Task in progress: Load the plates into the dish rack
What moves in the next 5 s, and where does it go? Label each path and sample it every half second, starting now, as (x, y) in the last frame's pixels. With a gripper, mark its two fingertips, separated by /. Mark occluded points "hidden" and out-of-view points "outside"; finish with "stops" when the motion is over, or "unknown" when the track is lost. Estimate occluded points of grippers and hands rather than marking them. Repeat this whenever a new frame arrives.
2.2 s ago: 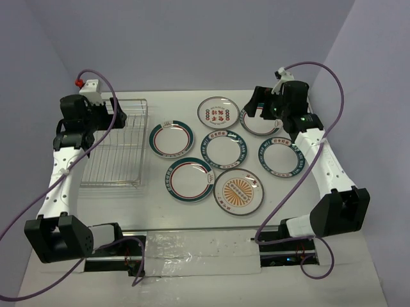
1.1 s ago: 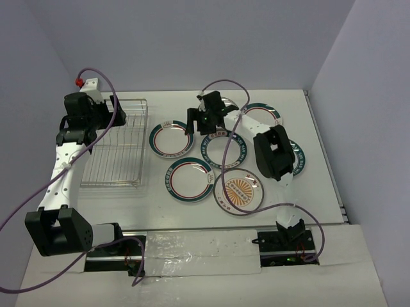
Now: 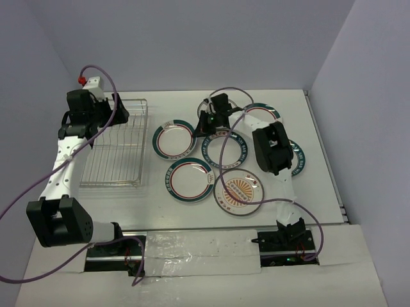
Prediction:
green and red rimmed plate: (174, 139) (183, 105) (174, 116) (173, 118) (168, 115) (141, 105) hidden hidden hidden hidden (142, 124)
robot's left gripper: (108, 116)/(128, 113) (130, 103)/(149, 104) (146, 109)/(159, 109) (155, 116)/(161, 116) (158, 116)/(158, 116) (110, 95)/(110, 95) (123, 112)/(123, 112) (127, 115)/(127, 115) (129, 107)/(129, 107) (134, 116)/(135, 117) (136, 120)/(148, 122)
robot's right gripper: (194, 136)/(194, 136) (206, 102)/(206, 102) (196, 110)/(196, 110) (194, 110)/(194, 110) (188, 111)/(199, 109) (213, 92)/(226, 94) (215, 95)/(229, 96) (216, 98)/(230, 99) (216, 99)/(230, 101) stops

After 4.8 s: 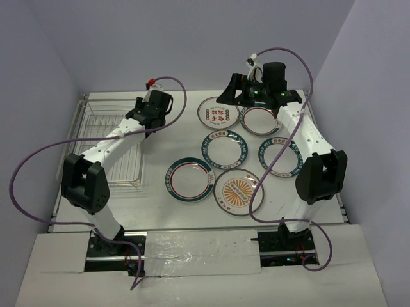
green and red rimmed plate: (190, 180) (190, 180) (190, 180) (190, 180) (189, 182) (187, 188) (188, 148) (184, 143) (167, 127) (111, 91) (117, 109)
robot's left gripper: (133, 118)/(139, 120) (142, 121)/(160, 125) (137, 102)/(158, 105) (147, 114)/(164, 121) (151, 115)/(166, 122) (148, 113)/(164, 117) (156, 120)/(170, 127) (169, 134)/(176, 138) (163, 131)/(164, 131) (98, 91)/(99, 91) (109, 114)/(110, 114)
robot's right gripper: (218, 100)/(232, 102) (218, 104)/(233, 104) (189, 154)/(198, 143) (184, 166)/(190, 155) (189, 168)/(191, 164) (192, 169)/(192, 169) (202, 125)/(202, 125) (199, 122)/(199, 122) (195, 123)/(204, 113) (208, 108)/(220, 102) (211, 109)/(224, 104)

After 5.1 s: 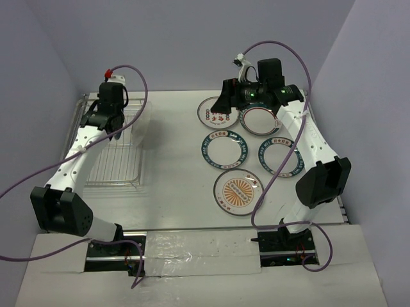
green and red rimmed plate: (119, 112) (125, 115) (131, 121) (136, 124) stops
plate with lettered green rim: (224, 150) (224, 150) (224, 150) (224, 150) (224, 150) (224, 150) (223, 150) (217, 151) (197, 142) (169, 130) (134, 110)
robot's left gripper: (108, 114)/(109, 114) (117, 114)/(118, 114) (122, 117)/(126, 118) (128, 116)/(144, 118) (129, 103)/(153, 104) (139, 106)/(161, 109) (140, 107)/(162, 110) (140, 108)/(162, 110) (153, 113)/(172, 120) (170, 132)/(178, 137) (157, 124)/(157, 125)
robot's right gripper: (211, 109)/(224, 105) (213, 110)/(226, 106) (214, 110)/(227, 106) (216, 110)/(230, 107) (223, 114)/(239, 114) (236, 138)/(250, 137) (238, 148)/(246, 148) (234, 147)/(234, 147) (219, 130)/(219, 130) (208, 127)/(208, 127) (204, 126)/(214, 119)

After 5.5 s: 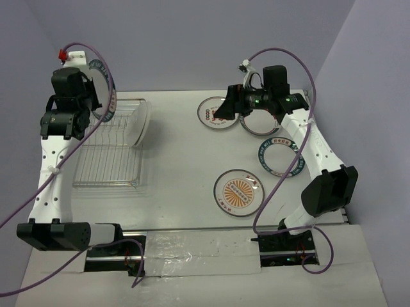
plate with lettered green rim: (101, 91) (112, 110) (120, 116) (125, 121) (129, 124) stops
orange sunburst plate: (239, 193) (239, 193) (239, 193) (239, 193) (239, 193) (239, 193) (231, 193) (213, 165) (201, 159) (172, 137) (124, 96)
robot's left gripper: (89, 95)/(91, 95) (104, 112)/(105, 112) (112, 116)/(113, 116) (116, 119)/(126, 121) (122, 108)/(145, 111) (128, 105)/(151, 109) (131, 106)/(153, 110) (157, 124)/(173, 132) (177, 144)/(187, 154) (180, 148)/(180, 149) (124, 91)/(125, 91)
robot's right gripper: (214, 115)/(226, 111) (214, 117)/(227, 113) (217, 117)/(230, 114) (219, 122)/(232, 118) (227, 148)/(238, 141) (237, 173)/(243, 166) (237, 181)/(237, 181) (223, 142)/(223, 142) (211, 136)/(211, 136) (207, 136)/(209, 132) (216, 109)/(228, 102)

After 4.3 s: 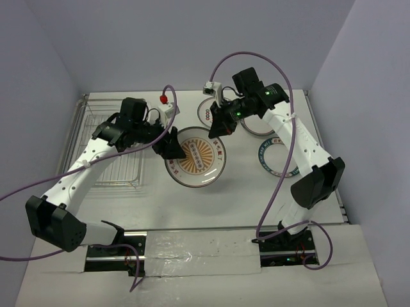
orange sunburst plate: (195, 157) (148, 117) (108, 88) (107, 108) (111, 112) (117, 122) (121, 124) stops
white plate with red characters: (218, 113) (218, 113) (218, 113) (218, 113) (218, 113) (218, 113) (218, 113) (218, 113) (218, 113) (215, 114) (205, 117)
robot's left gripper: (179, 148)/(186, 156) (163, 129)/(164, 129) (91, 92)/(92, 92) (93, 108)/(94, 108) (101, 113)/(102, 113) (105, 120)/(112, 121) (108, 110)/(127, 111) (110, 104)/(132, 104) (110, 104)/(134, 103) (110, 104)/(134, 103) (119, 100)/(142, 101)
robot's right gripper: (209, 136)/(209, 136) (202, 134)/(211, 120) (217, 108)/(230, 103) (217, 112)/(231, 108) (219, 114)/(233, 110) (220, 116)/(234, 113) (221, 120)/(237, 120) (225, 124)/(238, 134) (223, 123)/(232, 133) (227, 127)/(227, 128) (220, 124)/(220, 124)

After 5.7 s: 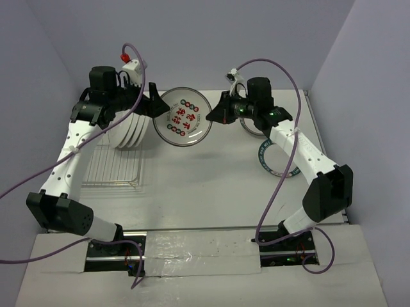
white plate with red characters: (183, 116) (179, 123) (144, 104) (106, 102) (105, 106) (107, 114) (108, 119) (113, 124) stops
robot's left gripper: (153, 102)/(169, 107) (167, 109)/(172, 111) (142, 100)/(143, 100) (88, 96)/(89, 96) (95, 98)/(96, 98) (102, 105)/(103, 105) (101, 108)/(102, 108) (103, 109)/(114, 112) (106, 92)/(129, 95) (115, 95)/(137, 97) (117, 96)/(139, 97)
robot's right gripper: (207, 117)/(207, 117) (202, 121)/(202, 121) (197, 116)/(209, 113) (209, 107)/(223, 106) (213, 108)/(227, 108) (214, 111)/(227, 111) (214, 112)/(228, 112) (215, 112)/(229, 112) (227, 107)/(242, 109) (268, 103)/(285, 108) (273, 121)/(286, 127)

